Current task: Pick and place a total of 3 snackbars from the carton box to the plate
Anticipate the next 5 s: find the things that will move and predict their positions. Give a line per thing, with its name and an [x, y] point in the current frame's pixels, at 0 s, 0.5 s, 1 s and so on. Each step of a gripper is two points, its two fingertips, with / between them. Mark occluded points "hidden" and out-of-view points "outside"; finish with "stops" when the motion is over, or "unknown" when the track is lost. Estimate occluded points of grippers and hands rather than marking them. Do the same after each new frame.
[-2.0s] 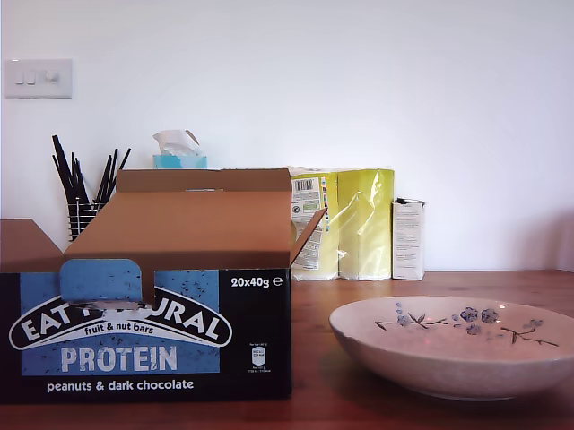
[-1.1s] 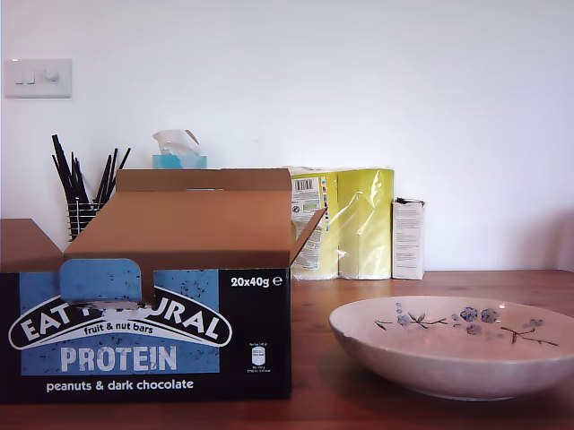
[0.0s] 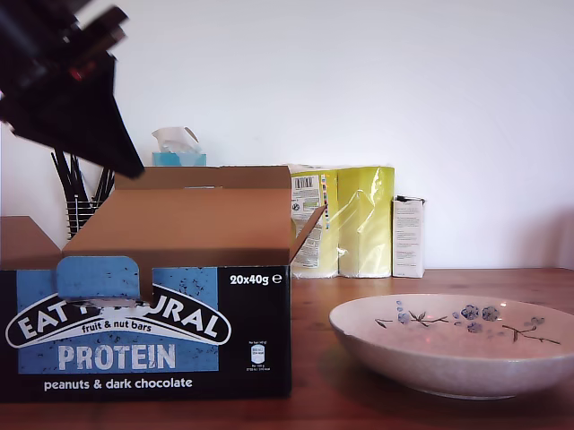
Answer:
open cardboard snack bar box: [151, 288] [151, 288] [151, 288] [151, 288] [152, 288] [161, 288] [170, 287] stops
left black gripper: [134, 177]/[143, 171] [157, 210]/[178, 203] [180, 243]/[214, 235] [203, 276]/[250, 267] [218, 298]/[273, 283] [241, 302]/[277, 291] [254, 301]/[265, 295] [230, 300]/[246, 295] [218, 290]/[247, 285] [206, 280]/[247, 276] [197, 290]/[250, 285]

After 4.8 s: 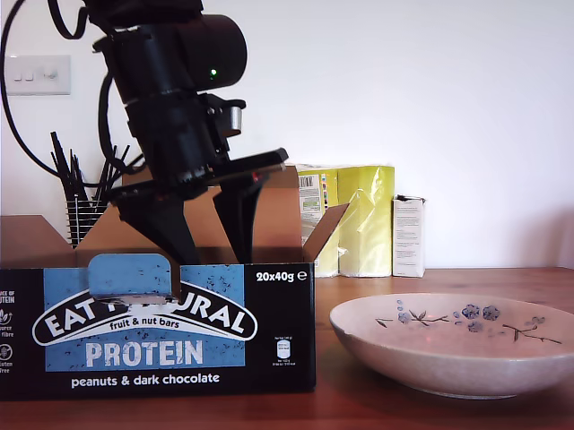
blue wrapped snack bar: hidden hidden hidden hidden [326, 128] [440, 140] [529, 322] [502, 326] [505, 333] [507, 340] [508, 343]
left black gripper: [198, 274]/[248, 270] [196, 314]/[253, 309] [209, 314]/[242, 308] [202, 280]/[235, 275] [288, 149]/[324, 141] [421, 133]/[465, 124] [518, 298]/[567, 310] [483, 313]/[526, 328] [451, 227]/[479, 234] [418, 141]/[431, 140] [322, 140]/[330, 136]

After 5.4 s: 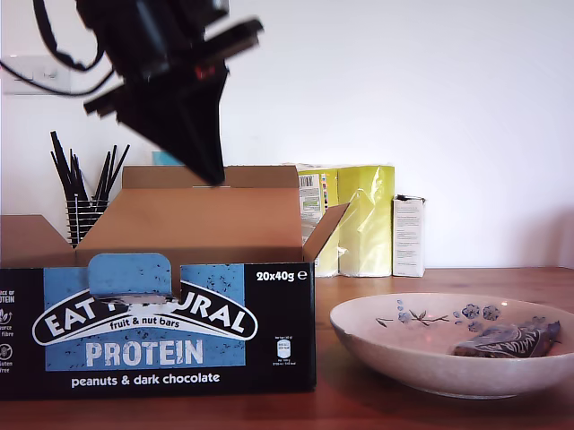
open cardboard snack bar box: [167, 285] [167, 285] [167, 285] [167, 285] [168, 285] [171, 285] [171, 285] [171, 285] [174, 285] [181, 285] [182, 285]
left black gripper: [213, 185]/[222, 182] [202, 202]/[212, 197] [177, 208]/[211, 200] [165, 224]/[224, 212] [190, 279]/[252, 268] [187, 311]/[260, 302] [180, 306]/[255, 297] [170, 302]/[244, 295] [183, 310]/[249, 301] [210, 323]/[258, 312] [210, 328]/[251, 319]

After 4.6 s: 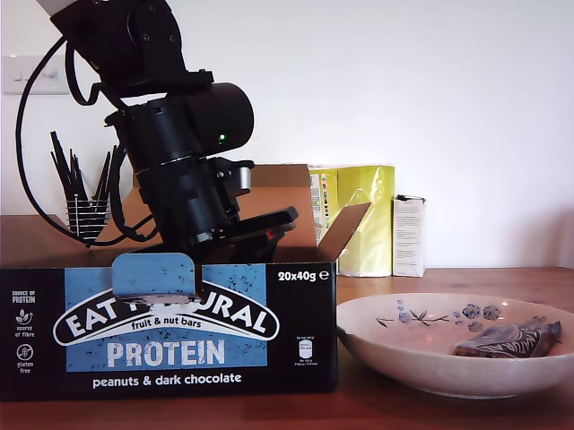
open cardboard snack bar box: [182, 285] [182, 285] [182, 285] [182, 285] [179, 285] [176, 285] [172, 285] [148, 285] [143, 285] stops
blue wrapped snack bar: hidden hidden hidden hidden hidden hidden [460, 236] [435, 267] [432, 257] [437, 292] [440, 331]
left black gripper: [215, 326]/[260, 314] [209, 329]/[249, 320] [202, 331]/[238, 325] [213, 326]/[246, 322] [294, 289]/[331, 288] [374, 252]/[417, 253] [438, 232]/[483, 235] [415, 261]/[460, 270] [414, 252]/[458, 260] [442, 204]/[471, 206] [447, 159]/[460, 155]

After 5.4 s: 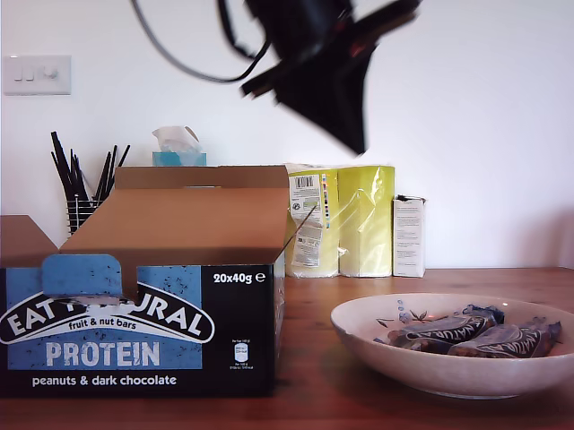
blue wrapped snack bar: hidden hidden hidden hidden hidden hidden hidden hidden hidden [364, 138] [465, 171]
left black gripper: [358, 153]/[365, 150] [276, 204]/[284, 200] [195, 240]/[228, 233] [168, 297]/[235, 283] [171, 318]/[239, 299] [183, 335]/[244, 315] [201, 331]/[234, 315] [242, 260]/[266, 253] [290, 173]/[310, 176] [357, 139]/[375, 139] [455, 185]/[472, 166]

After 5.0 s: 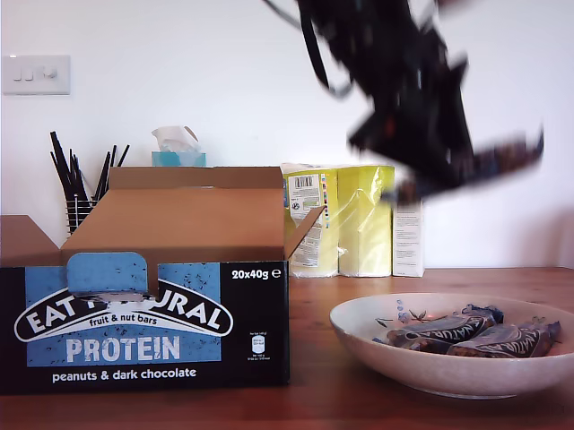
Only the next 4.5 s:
blue wrapped snack bar: [465, 171] [481, 228] [483, 285] [483, 302] [487, 325] stops
left black gripper: [455, 185]/[472, 166] [467, 249]/[492, 216] [469, 304]/[499, 271] [460, 307]/[496, 271] [443, 223]/[473, 196] [403, 73]/[413, 66] [316, 87]/[324, 82] [178, 117]/[184, 112] [67, 107]/[74, 102] outside
right black gripper: outside outside outside outside outside outside outside [518, 34]/[515, 25] [559, 48]/[556, 39] outside

